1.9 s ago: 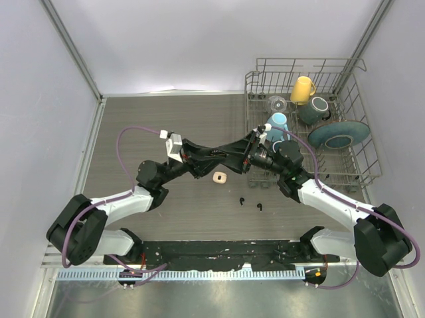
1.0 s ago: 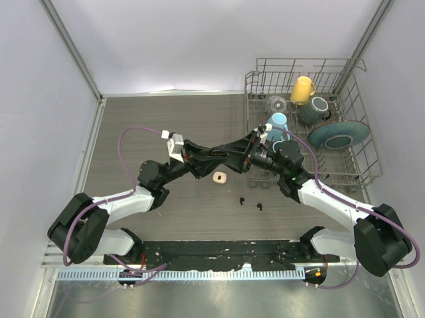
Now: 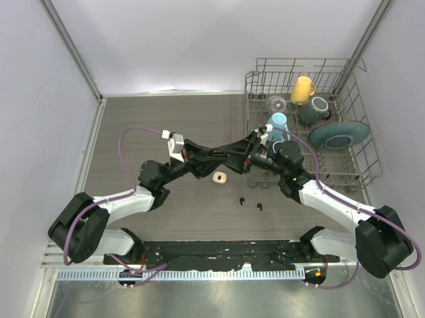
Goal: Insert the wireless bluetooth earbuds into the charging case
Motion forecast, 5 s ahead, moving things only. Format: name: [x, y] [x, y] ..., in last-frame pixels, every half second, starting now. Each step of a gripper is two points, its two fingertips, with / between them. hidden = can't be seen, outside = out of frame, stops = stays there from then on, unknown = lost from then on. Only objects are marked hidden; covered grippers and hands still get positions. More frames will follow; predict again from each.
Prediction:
black charging case: [218, 153] [219, 153] [218, 154] [216, 156] [216, 160] [214, 161] [213, 160] [212, 160] [207, 155] stops
robot's left gripper: [223, 151]/[226, 158] [224, 152]/[226, 157] [224, 152]/[226, 157] [220, 154]/[222, 160] [223, 162]/[223, 169] [220, 160]/[221, 166] [219, 159]/[220, 166] [217, 162]/[218, 169] [212, 156]/[214, 163] stops
robot's right gripper: [219, 149]/[218, 159] [219, 149]/[218, 159] [221, 151]/[222, 161] [230, 153]/[238, 155] [229, 154]/[236, 155] [220, 165]/[227, 164] [215, 164]/[223, 163] [213, 154]/[220, 155] [213, 158]/[219, 160] [207, 158]/[211, 163] [206, 158]/[208, 162]

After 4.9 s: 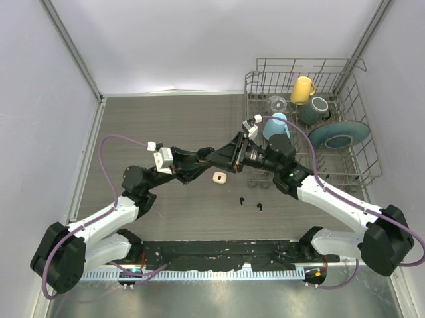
black charging case: [206, 155] [205, 155] [205, 155] [205, 155] [204, 155] [204, 154] [203, 153] [200, 155] stops
robot's left gripper: [211, 156]/[213, 162] [211, 156]/[213, 162] [211, 155]/[213, 161] [210, 155]/[213, 162] [210, 155]/[212, 162] [209, 155]/[211, 161] [207, 155]/[210, 160] [201, 155]/[204, 160] stops
robot's right gripper: [206, 158]/[208, 162] [204, 159]/[206, 163] [205, 159]/[206, 163] [205, 158]/[206, 163] [206, 158]/[206, 162] [206, 158]/[206, 162] [209, 158]/[213, 165] [236, 167]/[247, 169] [260, 193]/[269, 194] [265, 199]/[273, 200] [264, 203]/[271, 205]

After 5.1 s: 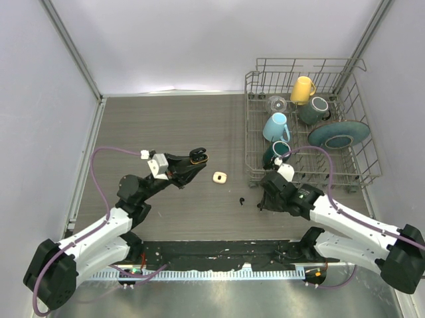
robot's right gripper: [262, 203]/[270, 204] [258, 200]/[265, 201] [255, 199]/[264, 199] [260, 197]/[270, 198] [259, 204]/[268, 205] [257, 210]/[266, 211] [258, 211]/[268, 212] [261, 201]/[272, 203] [257, 204]/[267, 205] stops

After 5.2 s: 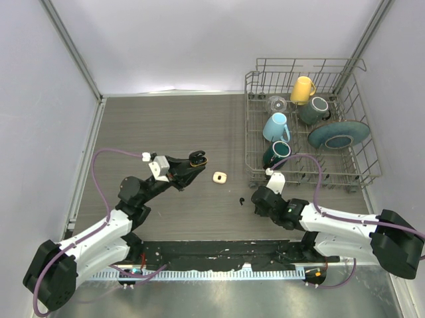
robot's right gripper: [257, 204]/[263, 204] [258, 204]/[262, 205] [253, 212]/[260, 213] [255, 212]/[263, 213] [255, 211]/[263, 211] [254, 211]/[261, 211] [255, 212]/[261, 212] [255, 212]/[260, 212] [250, 200]/[255, 200] [240, 166]/[245, 165] [221, 151]/[226, 149]

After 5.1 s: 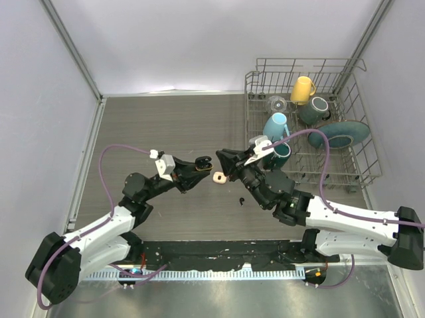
robot's right gripper: [218, 151]/[223, 149] [208, 156]/[213, 153] [206, 158]/[210, 155] [207, 158]/[211, 155] [208, 158]/[212, 155] [208, 158]/[212, 155] [208, 160]/[213, 157] [204, 162]/[208, 159] [192, 167]/[209, 155] [210, 144]/[227, 141] [198, 162]/[211, 160]

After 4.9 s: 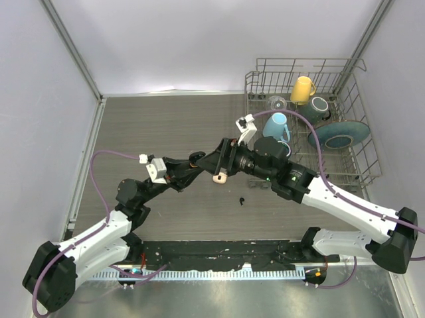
black charging case: [198, 160] [198, 160] [197, 159] [198, 159] [196, 160] [191, 161] stops
robot's left gripper: [201, 161]/[204, 166] [201, 161]/[204, 166] [201, 160]/[204, 165] [202, 161]/[205, 166] [201, 162]/[204, 167] [193, 163]/[196, 167] stops
robot's right gripper: [198, 162]/[211, 160] [196, 163]/[204, 165] [195, 162]/[199, 164] [196, 163]/[201, 164] [199, 160]/[210, 161] [226, 160]/[245, 162] [224, 186]/[245, 185] [236, 196]/[251, 198] [240, 198]/[250, 199] [239, 198]/[248, 199] [239, 195]/[247, 196]

